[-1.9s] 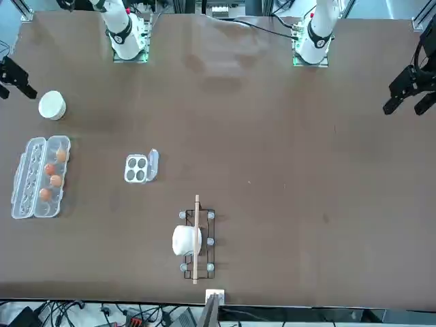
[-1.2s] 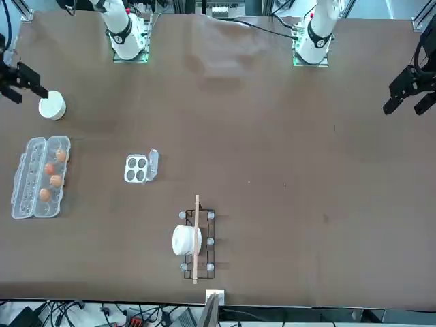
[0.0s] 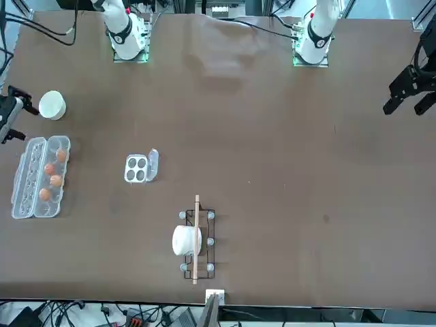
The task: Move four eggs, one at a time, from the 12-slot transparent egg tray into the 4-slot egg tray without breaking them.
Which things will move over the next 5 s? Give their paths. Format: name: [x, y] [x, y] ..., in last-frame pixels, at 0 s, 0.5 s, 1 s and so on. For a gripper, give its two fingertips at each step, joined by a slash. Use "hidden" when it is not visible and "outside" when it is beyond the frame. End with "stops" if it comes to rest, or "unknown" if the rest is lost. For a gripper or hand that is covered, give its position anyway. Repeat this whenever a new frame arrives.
left gripper: [37, 113]/[25, 138] [44, 122]/[33, 146] [50, 128]/[40, 152] [57, 137]/[50, 160] [60, 142]/[54, 164] [63, 144]/[57, 165] [64, 145]/[59, 166] [64, 146]/[59, 165] [65, 147]/[60, 165] stops

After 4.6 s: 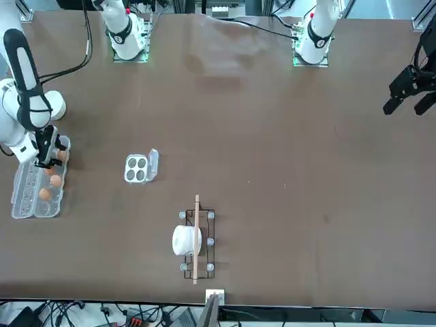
brown egg: [61, 155] [61, 155] [60, 154] [59, 151] [59, 145] [70, 142] [85, 146] [103, 150] [122, 155] [133, 160] [138, 161]
left gripper: [66, 149]/[62, 163] [66, 148]/[61, 163] [64, 147]/[60, 162] [62, 144]/[58, 159] [63, 138]/[57, 152] [74, 135]/[66, 149] [91, 139]/[80, 152] [109, 144]/[98, 154] [128, 151]/[117, 159] [138, 157]/[128, 164] [144, 157]/[133, 164]

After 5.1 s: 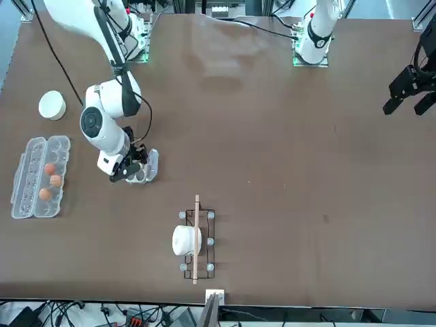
left gripper: [145, 157]/[134, 164] [146, 158]/[136, 165] [146, 158]/[136, 165] [148, 156]/[132, 166] [114, 158]/[97, 166] [82, 157]/[65, 170] [67, 162]/[54, 181] [60, 165]/[50, 187] [59, 166]/[52, 188] [59, 167]/[53, 190] [62, 171]/[56, 193]

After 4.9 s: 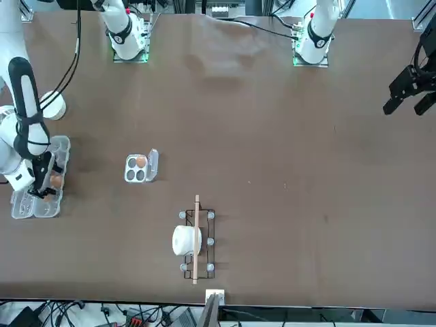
brown egg: [56, 181] [56, 181] [56, 181] [56, 181] [55, 180] [54, 170] [71, 159] [92, 160] [109, 166] [120, 172] [126, 174]
left gripper: [62, 171]/[56, 193] [62, 171]/[57, 192] [62, 173]/[58, 190] [61, 174]/[58, 190] [60, 172]/[55, 188] [57, 162]/[51, 178] [77, 152]/[67, 166] [98, 155]/[86, 165] [114, 162]/[103, 170] [124, 169]/[114, 174] [131, 170]/[121, 176]

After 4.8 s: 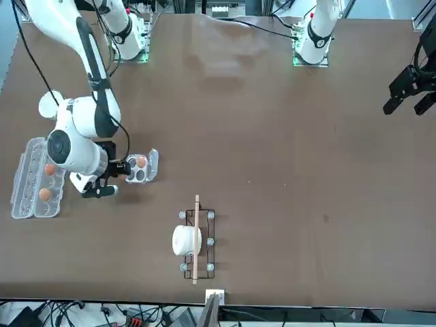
brown egg: [124, 174] [129, 174] [133, 174] [137, 174] stops
left gripper: [129, 170]/[119, 176] [134, 171]/[123, 176] [139, 171]/[128, 176] [143, 171]/[132, 176] [145, 171]/[133, 176] [146, 171]/[133, 177] [144, 170]/[129, 176] [130, 165]/[114, 171] [117, 161]/[99, 166] [95, 142]/[74, 148] [92, 150]/[74, 159]

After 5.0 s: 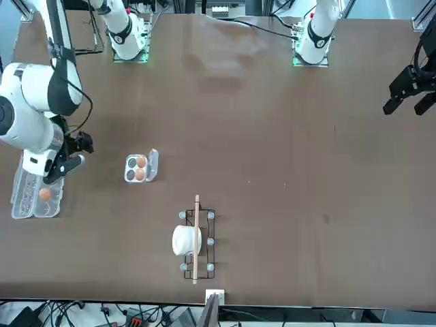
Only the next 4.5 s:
left gripper: [92, 150]/[74, 159] [68, 150]/[52, 168] [56, 150]/[43, 172] [52, 153]/[43, 175] [48, 157]/[40, 181] [51, 157]/[44, 180] [52, 158]/[46, 180] [52, 159]/[47, 179] stops

